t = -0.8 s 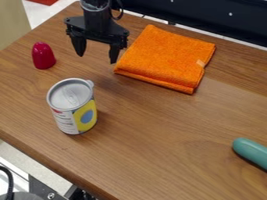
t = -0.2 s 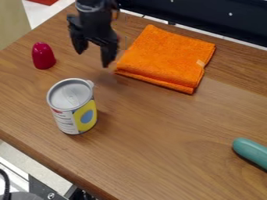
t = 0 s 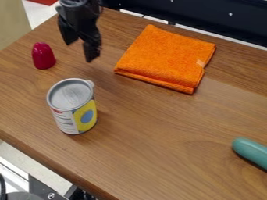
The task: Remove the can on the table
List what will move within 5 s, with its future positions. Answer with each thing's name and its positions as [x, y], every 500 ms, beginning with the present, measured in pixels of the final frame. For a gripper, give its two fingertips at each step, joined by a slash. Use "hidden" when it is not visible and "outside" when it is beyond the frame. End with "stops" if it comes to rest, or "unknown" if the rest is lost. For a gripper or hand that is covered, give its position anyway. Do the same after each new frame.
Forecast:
tin can with yellow and white label: [73, 106] [73, 106] [73, 106] [73, 106] [80, 111] [115, 113] [153, 111] [188, 104] [215, 97] [235, 94] [238, 94]
black robot gripper: [68, 45]/[88, 62] [50, 41]/[51, 63] [37, 55]/[28, 80] [42, 80]/[29, 108] [67, 94]/[53, 126] [96, 99]/[88, 131] [127, 99]/[126, 131] [156, 93]/[164, 124] [181, 86]/[194, 116] [201, 83]/[217, 112] [178, 67]/[195, 94]

